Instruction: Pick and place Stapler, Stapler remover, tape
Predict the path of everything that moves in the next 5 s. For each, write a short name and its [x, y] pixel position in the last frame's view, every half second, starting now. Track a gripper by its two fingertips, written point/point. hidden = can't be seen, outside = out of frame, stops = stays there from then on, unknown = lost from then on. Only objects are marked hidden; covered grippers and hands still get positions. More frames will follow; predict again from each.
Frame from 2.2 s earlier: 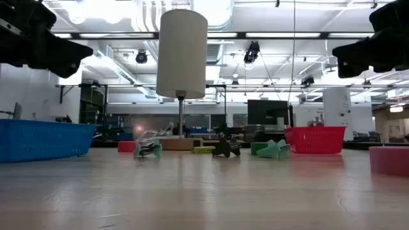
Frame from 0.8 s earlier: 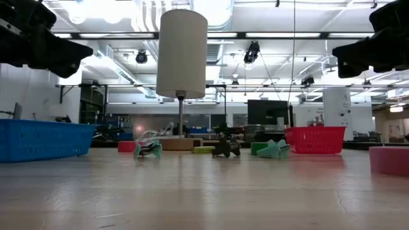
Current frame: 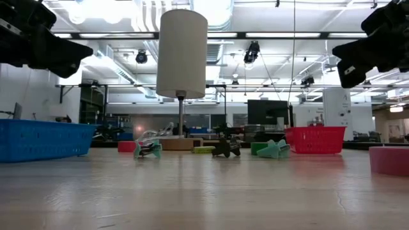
pink tape roll: [398, 161] [398, 161] [398, 161] [398, 161] [398, 161] [398, 161] [397, 160] [397, 157] [354, 109] [317, 81] [308, 92]
robot's right gripper: [335, 52]/[334, 52] [333, 44]/[333, 45] [342, 86]/[341, 86] [365, 87]/[355, 100] [388, 114]/[364, 121] [401, 158]/[377, 157] [392, 164]/[377, 163] [384, 161]/[376, 160] [340, 108]/[336, 109] [307, 76]/[308, 77] [302, 95]/[303, 95]

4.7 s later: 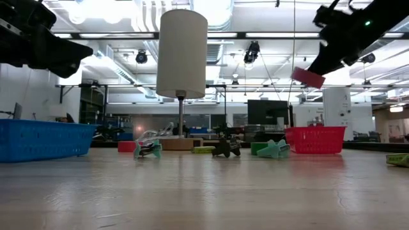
pink tape roll: [308, 78] [308, 101] [310, 124] hidden hidden hidden hidden hidden hidden hidden hidden
green tape roll: [264, 149] [264, 149] [264, 149] [264, 149] [264, 149] [264, 149] [264, 149] [264, 149] [264, 149] [266, 149] [268, 129]
robot's right gripper: [304, 79]/[305, 79] [303, 102]/[305, 101] [310, 125]/[312, 124] [311, 138]/[313, 136] [310, 139]/[311, 137] [308, 137]/[313, 132] [286, 113]/[292, 111] [277, 113]/[274, 116] [261, 139]/[262, 137] [264, 150]/[265, 148] [263, 130]/[263, 130]

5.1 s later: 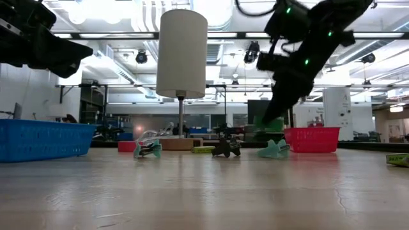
green tape roll: [268, 124] [293, 93] [303, 109] hidden hidden hidden hidden hidden hidden hidden hidden
robot's right gripper: [264, 121]/[265, 121] [286, 92]/[287, 92] [297, 114]/[299, 114] [303, 133]/[304, 132] [302, 134]/[304, 133] [303, 133]/[307, 131] [304, 101]/[305, 103] [383, 102]/[365, 108] outside/[400, 133] outside outside/[408, 163]

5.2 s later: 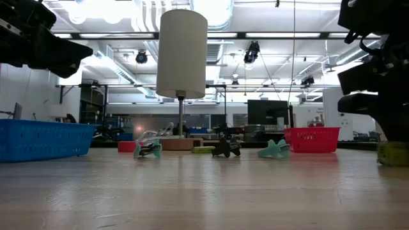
robot's right gripper: outside outside outside outside outside outside outside outside outside/[405, 19] [391, 40]/[380, 41] [369, 47]/[361, 46]

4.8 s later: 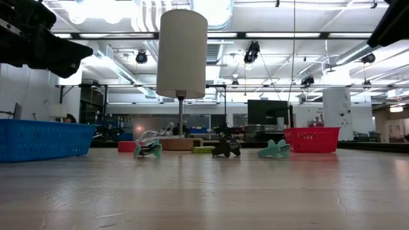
robot's right gripper: [382, 42]/[373, 42] [324, 52]/[320, 51] [257, 69]/[251, 69] [218, 101]/[214, 99] [209, 128]/[204, 127] [207, 142]/[204, 141] [206, 141]/[203, 141] [206, 144]/[203, 144] [203, 145]/[200, 144] [213, 148]/[210, 148] [224, 152]/[219, 153]

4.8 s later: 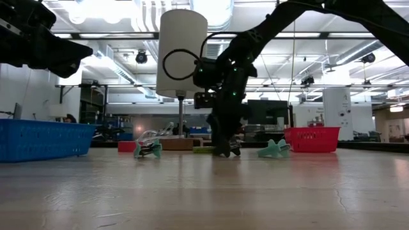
yellow-green staple box: [204, 149] [204, 150] [204, 150] [204, 150] [204, 147] [263, 114] [337, 74] [396, 42] hidden hidden hidden
robot's right gripper: [218, 150]/[214, 150] [224, 152]/[220, 153] [203, 141]/[205, 143] [205, 151]/[208, 149] [204, 148]/[205, 148] [224, 132]/[223, 133] [287, 77]/[278, 84] outside outside outside outside

